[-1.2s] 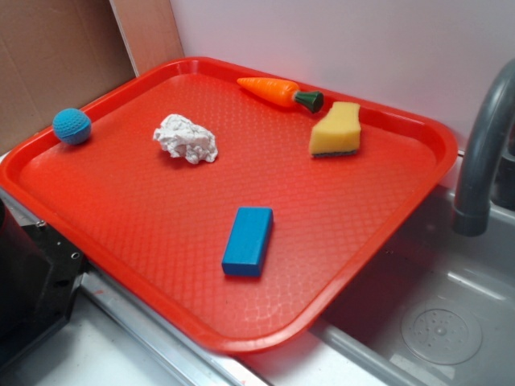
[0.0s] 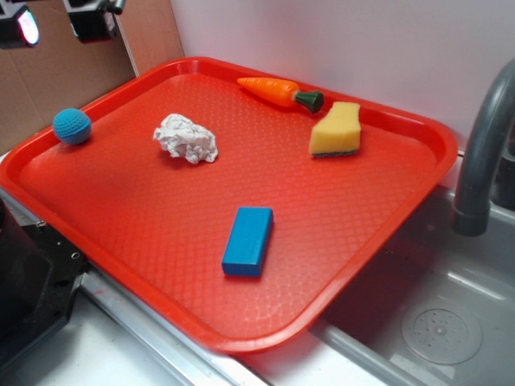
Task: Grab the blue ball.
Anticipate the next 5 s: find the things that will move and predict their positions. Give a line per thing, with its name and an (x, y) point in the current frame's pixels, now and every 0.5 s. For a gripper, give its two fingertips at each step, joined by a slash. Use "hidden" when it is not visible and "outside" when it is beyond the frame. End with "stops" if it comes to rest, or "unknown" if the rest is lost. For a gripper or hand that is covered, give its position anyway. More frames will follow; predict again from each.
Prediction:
blue ball: (72, 126) (72, 126) (72, 126) (73, 128) (76, 131) (61, 144) (50, 144) (49, 140) (54, 136) (57, 135) (43, 139)
robot's right gripper: (37, 47)/(102, 42) (37, 47)/(102, 42) (45, 93)/(101, 69) (30, 131)/(81, 108) (46, 147)/(80, 131) (46, 125)/(65, 119) (117, 76)/(135, 76) (37, 76)/(73, 62) (0, 114)/(52, 86) (23, 152)/(73, 128) (46, 154)/(82, 139)

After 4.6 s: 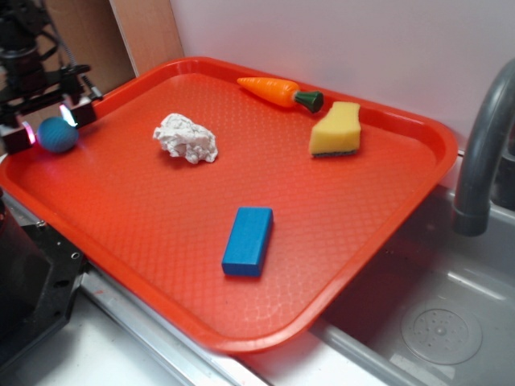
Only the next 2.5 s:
blue ball: (58, 134) (39, 140) (46, 121) (92, 67) (113, 55) (126, 55)
robot's right gripper: (36, 150)/(84, 128) (39, 161)/(73, 147) (44, 103)/(78, 93) (91, 66)/(127, 64) (138, 71)/(169, 77) (125, 52)/(157, 56)

